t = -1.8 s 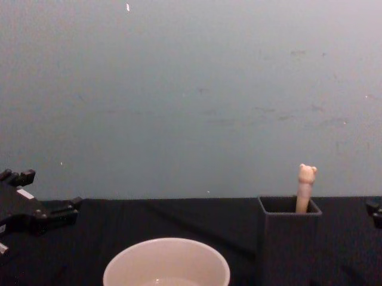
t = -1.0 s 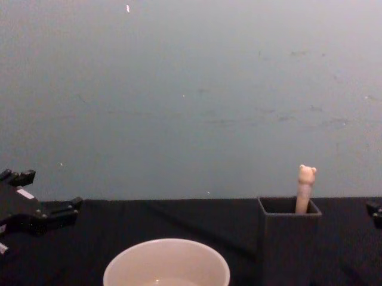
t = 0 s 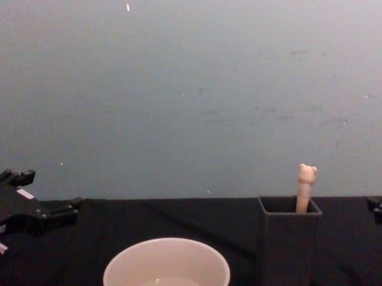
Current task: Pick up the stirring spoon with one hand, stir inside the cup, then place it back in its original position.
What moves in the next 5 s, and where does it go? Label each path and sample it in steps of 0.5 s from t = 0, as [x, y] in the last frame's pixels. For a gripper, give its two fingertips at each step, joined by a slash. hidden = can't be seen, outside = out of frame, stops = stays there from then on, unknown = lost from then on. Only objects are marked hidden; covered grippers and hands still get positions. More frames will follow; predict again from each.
robot's right gripper: [374, 204]/outside [380, 193]/outside [350, 210]/outside [318, 200]/[353, 177] [298, 189]/[333, 172] [292, 191]/[326, 175] [288, 187]/[322, 173] [288, 186]/[322, 172] [289, 186]/[321, 172] [296, 182]/[313, 175] [303, 180]/[310, 177]

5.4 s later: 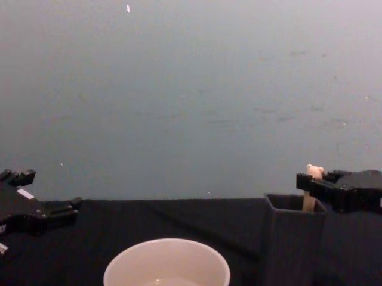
spoon with bear-shaped handle: [306, 220] [303, 205] [306, 166] [306, 124] [272, 114] [234, 147] [208, 189] [186, 229] [171, 243] [163, 235] [170, 230]
robot's right gripper: [303, 180]/[310, 177] [303, 164]/[310, 162] [312, 124]/[319, 123] [320, 73]/[327, 73] [288, 53]/[295, 55] [242, 84]/[249, 85] [208, 143]/[215, 139] [180, 179]/[188, 173] [151, 205]/[159, 197] [136, 196]/[145, 189] [158, 175]/[166, 170]

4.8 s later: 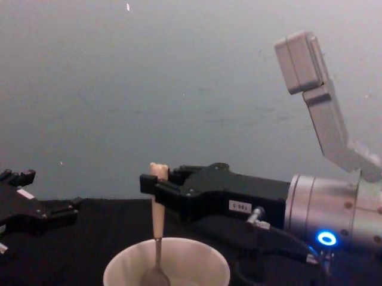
spoon with bear-shaped handle: [158, 230] [189, 230] [194, 246] [192, 245] [191, 235] [190, 226] [197, 242] [183, 254] [167, 245] [176, 232] [186, 231]
robot's right gripper: [146, 182]/[154, 176] [181, 177]/[189, 171] [190, 192]/[198, 186] [161, 210]/[170, 203] [150, 193]/[159, 187] [177, 175]/[185, 170] [191, 196]/[199, 190] [173, 209]/[181, 201] [151, 202]/[160, 194] [164, 180]/[172, 174] [190, 189]/[198, 183]

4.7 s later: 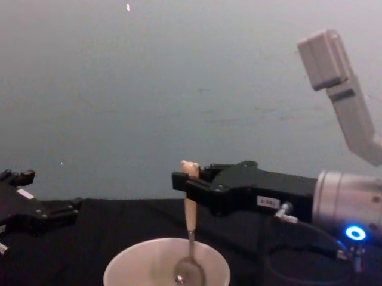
spoon with bear-shaped handle: [190, 226] [183, 235] [175, 244] [179, 232] [187, 214] [195, 194] [221, 147] [257, 121] [298, 111] [310, 132] [305, 162]
robot's right gripper: [177, 179]/[185, 173] [189, 199]/[197, 192] [166, 204]/[174, 197] [173, 174]/[182, 169] [179, 168]/[188, 164] [193, 141]/[202, 139] [223, 91]/[232, 91] [269, 54]/[278, 56] [308, 56]/[316, 57] [319, 76]/[327, 76] [308, 111]/[316, 109]

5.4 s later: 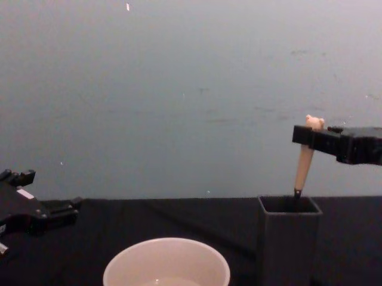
spoon with bear-shaped handle: [300, 182] [297, 194] [295, 207] [293, 219] [295, 218] [297, 217] [297, 218] [299, 219] stops
robot's right gripper: [299, 134]/[307, 132] [292, 158]/[300, 156] [289, 173]/[297, 171] [288, 178]/[296, 176] [291, 178]/[298, 176] [292, 177]/[300, 176] [292, 178]/[300, 176] [284, 178]/[303, 174] [278, 181]/[311, 173] [278, 178]/[312, 170] [304, 117]/[348, 108]

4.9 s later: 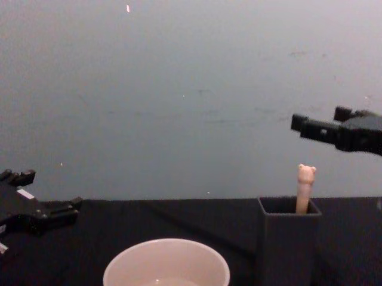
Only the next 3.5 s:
robot's right gripper: [296, 124]/[337, 115] [332, 160]/[381, 143] [336, 207]/outside stops

